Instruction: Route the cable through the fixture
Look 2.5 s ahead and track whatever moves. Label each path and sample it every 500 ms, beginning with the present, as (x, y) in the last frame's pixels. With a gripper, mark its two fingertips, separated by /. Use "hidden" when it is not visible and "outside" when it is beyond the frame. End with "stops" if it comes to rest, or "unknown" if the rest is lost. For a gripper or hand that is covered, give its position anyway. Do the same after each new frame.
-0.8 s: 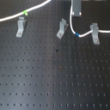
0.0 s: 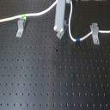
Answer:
white cable with tape marks: (58, 20) (58, 23) (57, 27) (56, 27) stops
robot gripper: (68, 3)/(68, 1) (65, 11)/(66, 8) (63, 18)/(63, 15) (59, 19)/(60, 16) (59, 20)/(60, 17) (58, 21)/(59, 18)

